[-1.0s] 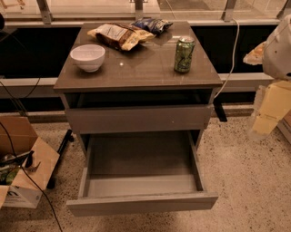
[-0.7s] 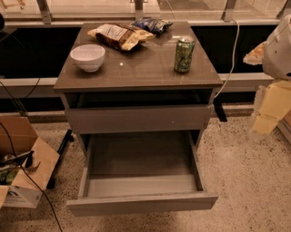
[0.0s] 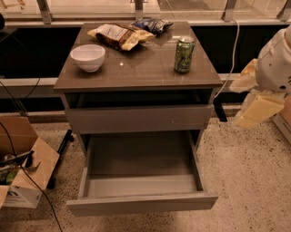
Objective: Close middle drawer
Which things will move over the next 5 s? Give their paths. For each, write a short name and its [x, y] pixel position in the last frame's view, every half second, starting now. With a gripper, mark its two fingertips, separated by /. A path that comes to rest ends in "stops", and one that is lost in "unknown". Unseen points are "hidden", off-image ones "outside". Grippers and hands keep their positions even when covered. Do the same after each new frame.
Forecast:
gray wooden drawer: [142, 171] [142, 171] [142, 171] [142, 171] [142, 171] [142, 171] [142, 171] [142, 171] [142, 171] [142, 169] [141, 161]
robot gripper: [231, 88]/[236, 124] [219, 121]/[222, 132] [213, 149]/[215, 155] [210, 155]/[212, 161] [205, 170]/[207, 176] [201, 181]/[203, 186] [199, 186]/[201, 191] [197, 190]/[199, 195] [194, 198]/[196, 203] [191, 202]/[192, 206] [187, 198]/[188, 203]

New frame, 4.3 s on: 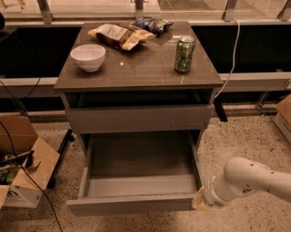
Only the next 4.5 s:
gray wooden drawer: [142, 171] [142, 164] [141, 156] [141, 151] [141, 151] [141, 149] [140, 144] [140, 142] [140, 138] [140, 136]
robot gripper: [192, 203]/[194, 208] [188, 200]/[190, 204] [184, 196]/[186, 201] [181, 193]/[182, 197] [178, 189]/[180, 193] [168, 175]/[170, 179] [165, 169]/[166, 173] [163, 160]/[164, 164] [161, 157]/[163, 160] [166, 150]/[159, 172]

